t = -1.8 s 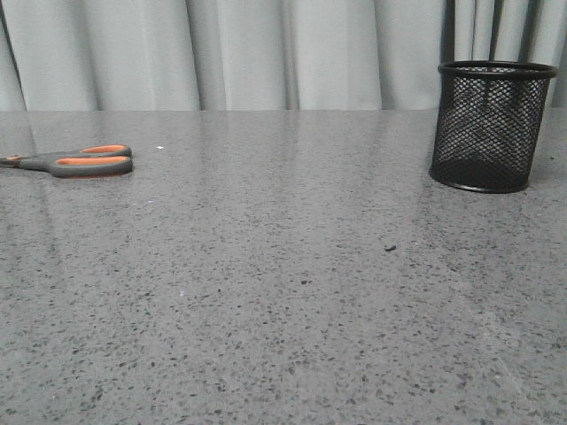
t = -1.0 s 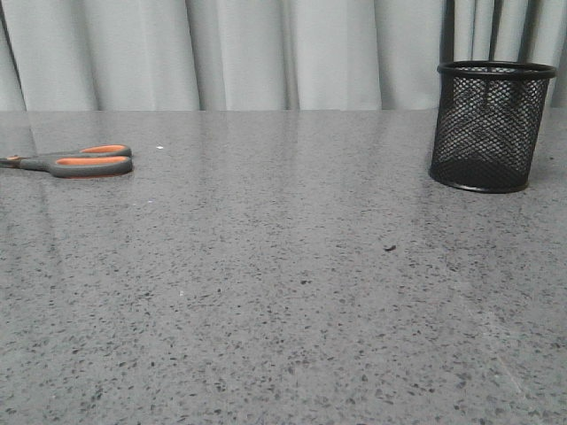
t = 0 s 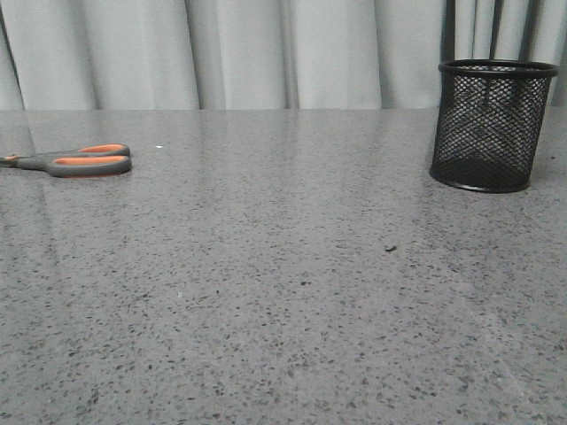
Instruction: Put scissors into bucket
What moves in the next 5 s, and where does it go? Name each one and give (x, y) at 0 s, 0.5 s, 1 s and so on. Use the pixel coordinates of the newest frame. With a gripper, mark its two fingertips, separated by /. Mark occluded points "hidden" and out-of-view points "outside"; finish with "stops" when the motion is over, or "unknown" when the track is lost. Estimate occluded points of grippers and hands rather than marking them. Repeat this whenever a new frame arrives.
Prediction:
grey and orange scissors: (49, 162) (49, 162) (49, 162) (49, 162) (49, 162) (49, 162) (49, 162) (51, 162) (53, 101) (53, 11) hidden
black robot gripper: outside outside outside outside outside (26, 169)/(47, 142) (34, 171)/(53, 148) (35, 171)/(52, 153) (32, 111)/(50, 97) (25, 21)/(44, 12) outside

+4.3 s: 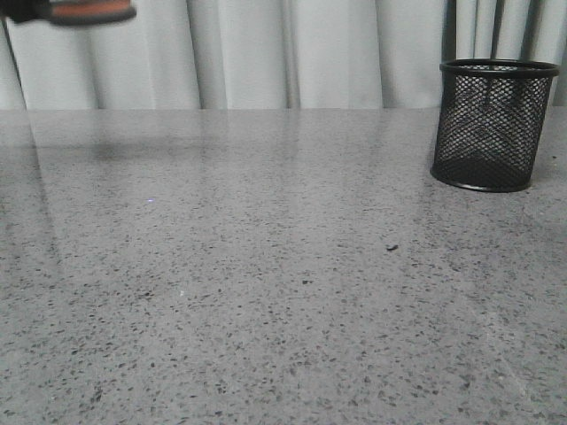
grey and orange scissors: (53, 11) hidden hidden hidden hidden hidden hidden hidden hidden (512, 77) (517, 91)

